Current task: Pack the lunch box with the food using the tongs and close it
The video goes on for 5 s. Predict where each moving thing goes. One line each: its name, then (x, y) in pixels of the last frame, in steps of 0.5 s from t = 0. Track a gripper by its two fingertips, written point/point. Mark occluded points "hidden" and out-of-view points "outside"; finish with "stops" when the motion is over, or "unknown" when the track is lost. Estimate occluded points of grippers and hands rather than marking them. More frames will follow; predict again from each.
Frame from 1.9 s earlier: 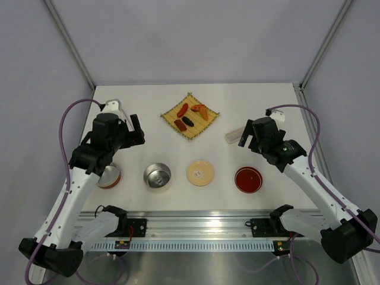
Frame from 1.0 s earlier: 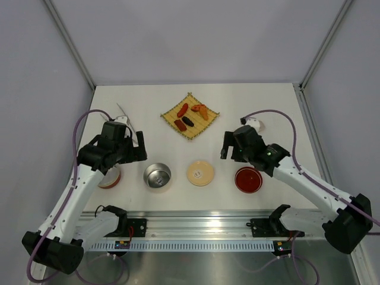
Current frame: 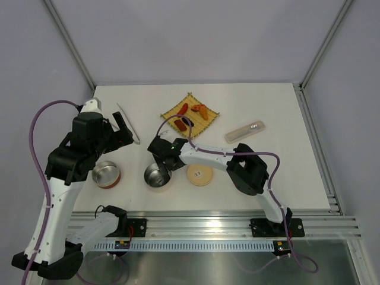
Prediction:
cream steel-lined bowl: (157, 177) (173, 156) (174, 153) stops
red steel-lined bowl: (107, 175) (107, 175) (107, 174) (114, 171) (133, 159) stops
metal tongs: (123, 125) (123, 125) (123, 125) (123, 125) (123, 125) (123, 125) (123, 125) (124, 125) (126, 118) (134, 98) (156, 113)
robot's left gripper: (107, 141)/(131, 133) (112, 155)/(134, 147) (107, 173)/(128, 163) (124, 167)/(141, 157) (147, 142)/(164, 135) (134, 125)/(152, 117) (121, 139)/(137, 130) (120, 137)/(135, 128) (127, 130)/(129, 129) (134, 95)/(137, 95) (156, 113)/(161, 113)
robot's right gripper: (169, 170)/(186, 161) (181, 146)/(199, 141) (185, 142)/(205, 139) (200, 149)/(221, 147) (207, 149)/(228, 148) (214, 153)/(237, 154) (218, 155)/(240, 156) (219, 158)/(242, 159) (223, 159)/(245, 162) (225, 159)/(247, 162) (226, 154)/(248, 157)

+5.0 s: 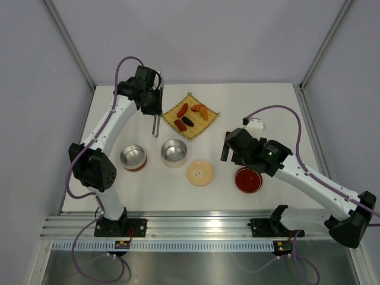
metal tongs: (158, 115) (164, 112) (174, 108) (176, 111) (177, 113) (177, 109) (168, 102) (154, 139) (157, 152) stops
red sausage: (182, 110) (182, 110) (182, 110) (182, 110) (183, 111) (182, 110) (175, 99) (164, 136) (167, 148) (170, 149) (178, 153)
robot's left gripper: (156, 114)/(162, 114) (161, 116)/(168, 116) (170, 109)/(177, 109) (170, 112)/(179, 113) (173, 116)/(178, 117) (173, 113)/(178, 114) (165, 104)/(170, 105) (151, 145)/(156, 146) (153, 157)/(159, 157) (155, 157)/(161, 157) (152, 155)/(161, 155)
robot's right gripper: (226, 153)/(248, 157) (226, 153)/(248, 157) (226, 154)/(249, 158) (227, 155)/(249, 159) (226, 155)/(249, 159) (226, 155)/(249, 159) (225, 156)/(247, 159) (220, 154)/(243, 156) stops

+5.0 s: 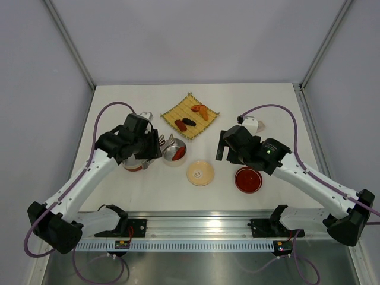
metal tongs: (158, 151) (170, 137) (179, 130) (185, 127) (186, 127) (186, 127) (183, 122) (173, 134) (163, 152) (161, 157) (164, 149)
black sea cucumber: (189, 122) (189, 122) (189, 122) (189, 122) hidden hidden hidden (184, 125) (177, 144) (176, 149) (175, 150)
robot's left gripper: (152, 155)/(161, 154) (162, 141)/(171, 140) (178, 138)/(187, 137) (183, 132)/(192, 130) (183, 133)/(193, 131) (184, 132)/(189, 131) (182, 125)/(188, 124) (166, 141)/(172, 142) (158, 158)/(163, 159) stops

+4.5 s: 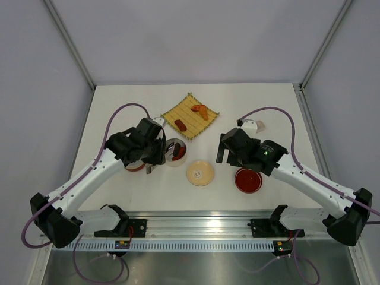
metal tongs: (161, 157) (165, 149) (169, 140) (181, 129) (194, 118) (190, 115) (184, 112) (187, 113) stops
robot's left gripper: (158, 160)/(164, 161) (157, 158)/(166, 159) (163, 145)/(171, 145) (181, 125)/(190, 126) (191, 125)/(200, 125) (188, 121)/(197, 122) (178, 119)/(187, 120) (183, 113)/(191, 113) (187, 117)/(194, 118) (186, 121)/(192, 122) (184, 120)/(191, 120)

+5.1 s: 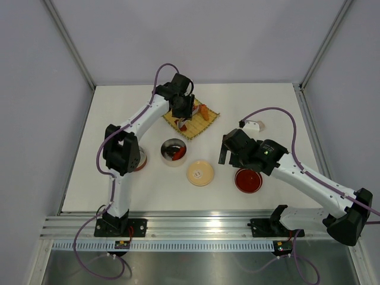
metal tongs: (187, 115) (189, 117) (191, 120) (190, 116) (189, 112) (188, 116) (188, 120) (189, 109) (195, 106) (203, 104) (194, 112)
robot's left gripper: (184, 118)/(191, 119) (186, 119)/(193, 120) (187, 123)/(194, 125) (184, 120)/(191, 122) (183, 116)/(191, 118) (184, 119)/(191, 122) (182, 125)/(189, 128) (183, 112)/(191, 114) (193, 103)/(201, 104) (199, 108)/(206, 108) (190, 121)/(196, 122)

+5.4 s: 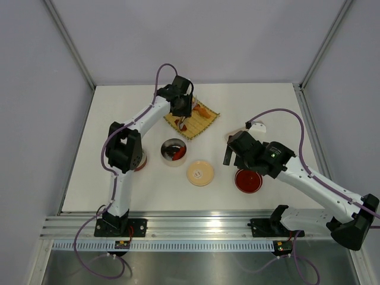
metal tongs: (186, 113) (183, 107) (183, 107) (184, 109) (184, 110) (183, 111) (183, 110) (183, 109) (183, 109) (182, 112) (180, 118)
robot's left gripper: (182, 116)/(189, 116) (178, 109)/(186, 110) (177, 111)/(185, 112) (176, 113)/(185, 114) (178, 114)/(186, 115) (175, 113)/(183, 116) (176, 109)/(184, 112) (176, 110)/(184, 114) (175, 110)/(184, 114) (172, 109)/(184, 115) (172, 112)/(182, 117)
robot's right gripper: (228, 158)/(251, 163) (228, 158)/(251, 162) (227, 159)/(250, 163) (226, 158)/(248, 162) (224, 159)/(247, 161) (223, 157)/(245, 160) stops

